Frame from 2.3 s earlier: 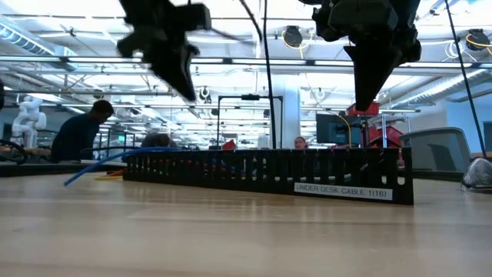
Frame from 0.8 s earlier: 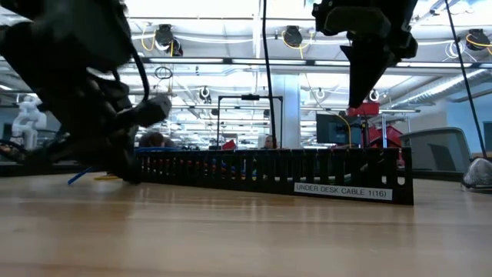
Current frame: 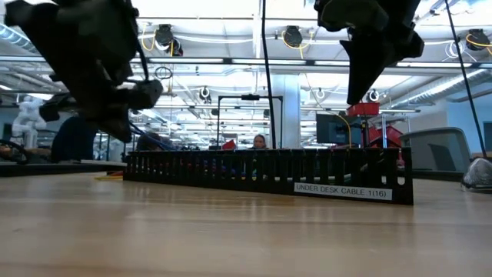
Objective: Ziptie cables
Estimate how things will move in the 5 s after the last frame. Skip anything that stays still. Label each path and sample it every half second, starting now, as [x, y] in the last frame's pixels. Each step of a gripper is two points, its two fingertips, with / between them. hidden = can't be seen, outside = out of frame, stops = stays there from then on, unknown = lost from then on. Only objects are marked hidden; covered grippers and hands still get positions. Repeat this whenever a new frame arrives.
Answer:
black slotted cable tray: [268, 174] [268, 174] [268, 174] [268, 174] [268, 174] [268, 174] [258, 174] [234, 173] [221, 172] stops
blue cable: [211, 158] [221, 169] [224, 172] [224, 172] [224, 172] [224, 172] [216, 173] [195, 176] [184, 176] stops
multicolored cable bundle: [242, 171] [242, 171] [242, 171] [242, 171] [242, 171] [242, 171] [233, 172] [211, 174] [198, 175] stops
looped black zip tie with long tail: [269, 81] [268, 81] [268, 81] [268, 81] [268, 81] [268, 81] [264, 81] stops
robot's left gripper: [131, 139]/[131, 139] [99, 177]/[99, 177] [65, 179]/[65, 179] [122, 78]/[122, 78] [148, 92]/[148, 92] [185, 149]/[184, 149] [166, 168]/[166, 168] [136, 171]/[136, 171] [145, 160]/[145, 160] outside outside
robot's right gripper: [353, 101]/[353, 101] [368, 96]/[368, 96] [390, 88]/[390, 88] [475, 59]/[475, 59] [335, 97]/[339, 100] [319, 47]/[324, 53] [377, 63]/[377, 63] [383, 66]/[383, 66] [380, 56]/[380, 56] [295, 37]/[295, 38] [221, 63]/[221, 63]

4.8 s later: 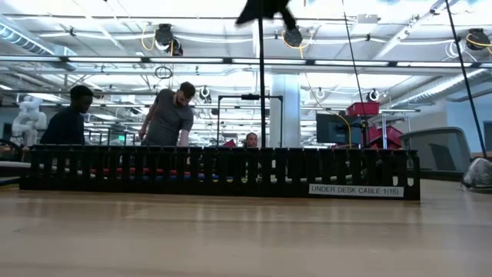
robot's right gripper: [237, 25]/[237, 25] [197, 103]/[197, 103] [189, 126]/[197, 129] [186, 135]/[205, 141] [169, 153]/[194, 160] [179, 173]/[201, 172] [220, 182]/[236, 177] [195, 155]/[212, 156] [183, 170]/[203, 167] [204, 181]/[222, 180] [211, 184]/[224, 183]

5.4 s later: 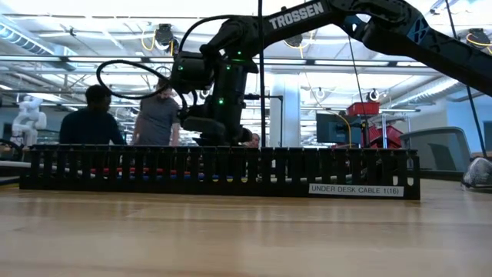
black slotted cable tray: [221, 172] [221, 172] [221, 172] [221, 172] [221, 172] [221, 172] [221, 172] [221, 172] [221, 172] [226, 173] [247, 175]
blue cable: [184, 176] [184, 176] [184, 176] [184, 176] [184, 176] [184, 176] [184, 176] [184, 176] [184, 176] [188, 176] [202, 178]
multicolored cable bundle: [198, 175] [198, 175] [198, 175] [198, 175] [198, 175] [198, 175] [198, 175] [198, 175] [198, 175] [202, 175] [218, 176]
robot's left gripper: outside outside outside outside outside [218, 6]/[218, 6] [207, 0]/[207, 0] outside outside [84, 203]/[84, 203] [103, 194]/[103, 194]
robot's right gripper: [214, 186]/[223, 184] [219, 173]/[227, 173] [224, 166]/[227, 166] [257, 108]/[260, 108] [275, 58]/[276, 58] outside [383, 44]/[383, 44] [335, 95]/[335, 95] [334, 147]/[334, 147] [343, 191]/[343, 191] [374, 204]/[374, 204]

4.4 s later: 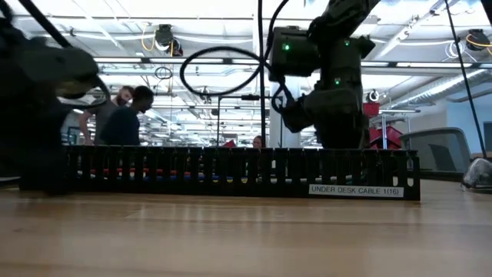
black slotted cable tray: [221, 172] [249, 175] [241, 178] [233, 182] [227, 185] [227, 185] [176, 184] [117, 183] [109, 179] [126, 172] [144, 169]
blue cable: [184, 176] [200, 177] [209, 181] [218, 185] [225, 189] [225, 189] [185, 190] [137, 190] [128, 186] [145, 179] [158, 177]
multicolored cable bundle: [198, 175] [218, 176] [217, 175] [217, 173] [216, 172] [216, 172] [177, 173] [132, 174] [126, 174] [141, 175] [155, 174]
looped black zip tie with long tail: [262, 81] [258, 81] [248, 84] [238, 86] [232, 90] [243, 104] [231, 117] [213, 123] hidden hidden hidden
robot's left gripper: [76, 207]/[76, 207] [99, 197]/[99, 197] [142, 178]/[142, 178] [166, 168]/[166, 168] [140, 81]/[140, 81] [312, 37]/[312, 37] [329, 145]/[329, 145] [320, 150]/[320, 150] [284, 182]/[284, 182] [150, 215]/[150, 215] [54, 187]/[54, 187]
robot's right gripper: [342, 185]/[342, 185] [364, 201]/[364, 201] [326, 166]/[326, 166] [262, 75]/[262, 75] [299, 101]/[299, 101] [253, 119]/[253, 119] [218, 105]/[218, 105] [180, 128]/[180, 128] [209, 155]/[209, 155] [248, 156]/[248, 156] [293, 145]/[293, 145]

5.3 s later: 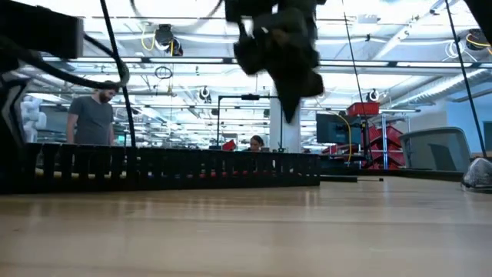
black slotted cable tray: [154, 168] [154, 168] [154, 168] [163, 168] [168, 170] [173, 171] stops
blue cable: [165, 176] [165, 176] [165, 176] [169, 176] [173, 177] [176, 177] stops
multicolored cable bundle: [163, 174] [163, 174] [163, 174] [174, 175] [179, 175] [184, 175] stops
looped black zip tie with long tail: [124, 85] [125, 85] [104, 100] [88, 104] [106, 94] [123, 85] [129, 83] [133, 83] stops
robot's left gripper: [26, 166]/[26, 166] [45, 86]/[45, 86] outside outside outside outside [105, 40]/[105, 40] [186, 76]/[186, 76] [192, 132]/[192, 132] stops
robot's right gripper: [292, 123]/[292, 123] [244, 155]/[244, 155] [267, 177]/[267, 177] [292, 187]/[292, 187] [293, 165]/[293, 165] [302, 88]/[302, 88] [277, 93]/[277, 93] [266, 115]/[267, 116] [248, 152]/[256, 154] [248, 175]/[255, 175] [255, 158]/[260, 159]

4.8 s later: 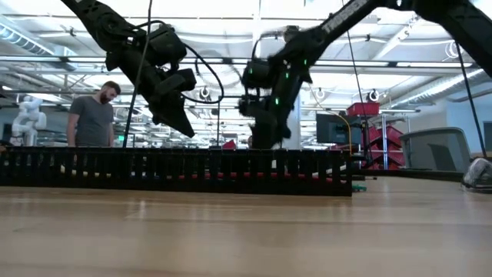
robot's left gripper: [192, 134]/[192, 134] [191, 135]/[191, 135] [189, 137]/[189, 137] [183, 141]/[183, 141] [180, 143]/[180, 143] [178, 144]/[178, 144] stops
robot's right gripper: [251, 160]/[259, 162] [257, 165]/[262, 166] [254, 177]/[259, 179] [240, 130]/[246, 136] [248, 131]/[255, 138] [259, 164]/[264, 167] [256, 170]/[265, 171] [258, 181]/[265, 182] stops

